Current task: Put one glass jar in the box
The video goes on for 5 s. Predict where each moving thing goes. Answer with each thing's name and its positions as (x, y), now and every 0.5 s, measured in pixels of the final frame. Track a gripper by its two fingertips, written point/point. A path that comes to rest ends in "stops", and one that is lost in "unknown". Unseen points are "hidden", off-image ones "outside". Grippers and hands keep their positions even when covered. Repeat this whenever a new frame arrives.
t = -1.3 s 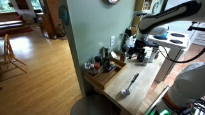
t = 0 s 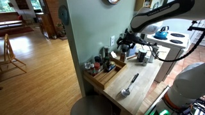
brown spice jar with black lid: (123, 56) (123, 56) (123, 56) (123, 56) (123, 56) (123, 56) (123, 55) (121, 54) (122, 54) (121, 54) (119, 55)
gripper: (126, 51)/(118, 49) (128, 48)/(119, 45) (128, 50)/(120, 48) (128, 49)/(119, 48) (128, 50)/(120, 48) (128, 52)/(121, 51) (126, 53)/(122, 52) (125, 51)/(120, 50) (125, 49)/(120, 49) (124, 49)/(120, 51) (121, 50)/(117, 52)

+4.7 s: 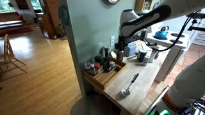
brown spice jar with black lid: (120, 55) (117, 55) (114, 55) (112, 54) (112, 54) stops
gripper: (123, 50)/(118, 52) (120, 50)/(116, 52) (117, 51)/(113, 53) (114, 50)/(110, 52) (115, 51)/(112, 53) (115, 52)/(112, 54) (114, 53)/(112, 55) (114, 53)/(111, 55) (114, 53)/(111, 55) (115, 51)/(110, 54) (123, 52)/(116, 54)

